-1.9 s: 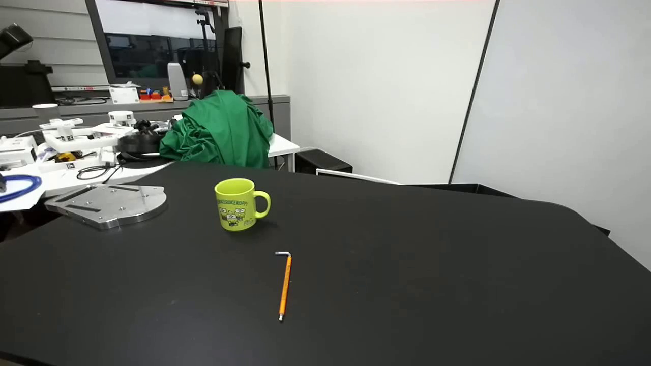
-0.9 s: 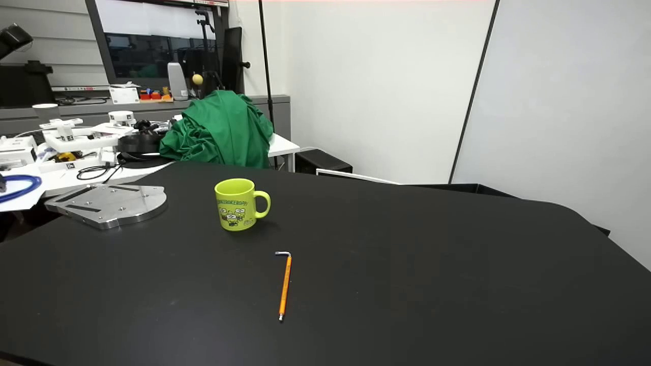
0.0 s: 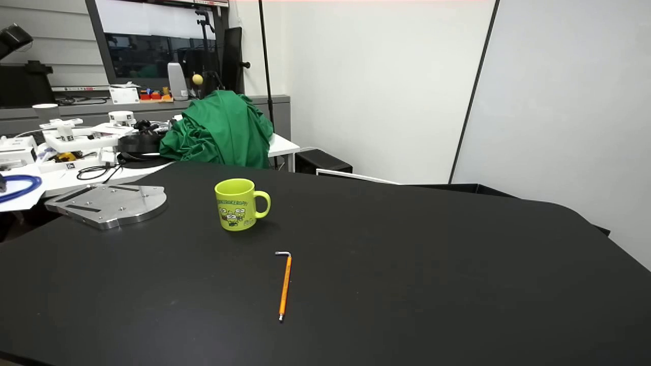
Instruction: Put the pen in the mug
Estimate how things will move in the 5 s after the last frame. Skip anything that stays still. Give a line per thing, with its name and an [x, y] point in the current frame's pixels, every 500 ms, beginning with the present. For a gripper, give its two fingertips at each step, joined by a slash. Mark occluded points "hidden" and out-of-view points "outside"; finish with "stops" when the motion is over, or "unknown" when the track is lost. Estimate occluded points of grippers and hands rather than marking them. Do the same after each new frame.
black two-finger gripper: outside outside [215, 111]/[279, 115] [224, 141]/[282, 147] [238, 167]/[294, 170] [249, 208]/[302, 211] [253, 230]/[304, 233] [257, 240]/[307, 244] [261, 250]/[310, 254] [270, 259]/[307, 262] [280, 267]/[302, 269]

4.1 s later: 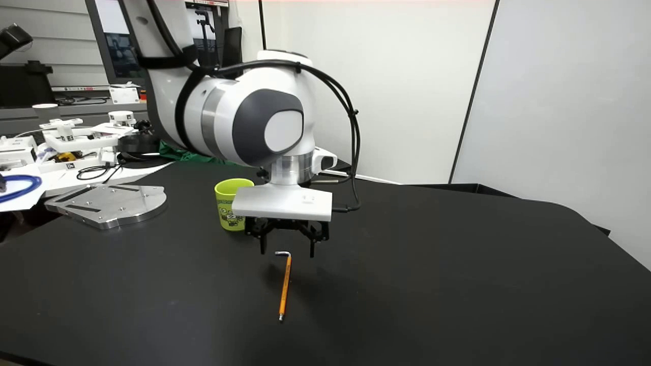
orange hex key (pen): [285, 286] [285, 286] [285, 286] [287, 286] [284, 271] [276, 238] [261, 204] [236, 170] [215, 151] [210, 151] [218, 155]
black two-finger gripper: [262, 253]/[311, 257] [272, 261]/[306, 264] [282, 269]/[301, 271] [287, 270]/[297, 271] [285, 256]/[291, 257] [277, 226]/[283, 227] [264, 195]/[270, 196] [245, 165]/[251, 168] [228, 152]/[234, 155] [221, 157]/[227, 160] [226, 161]/[233, 164]

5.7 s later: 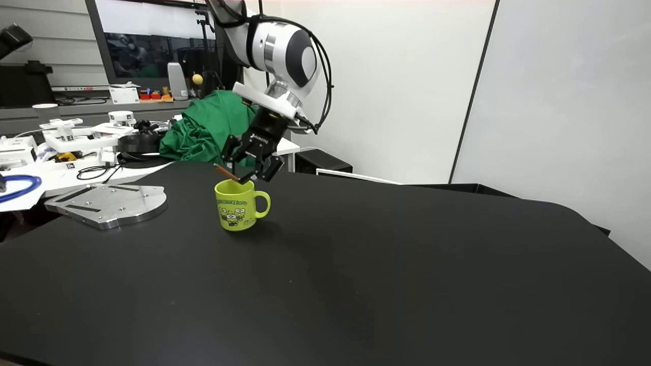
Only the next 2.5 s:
orange hex key (pen): [229, 174] [227, 187] [226, 193] [234, 197] stops
black two-finger gripper: [235, 179]/[241, 183] [233, 189]/[239, 193] [225, 187]/[239, 194] [217, 176]/[246, 191] [211, 154]/[247, 172] [201, 111]/[240, 131]

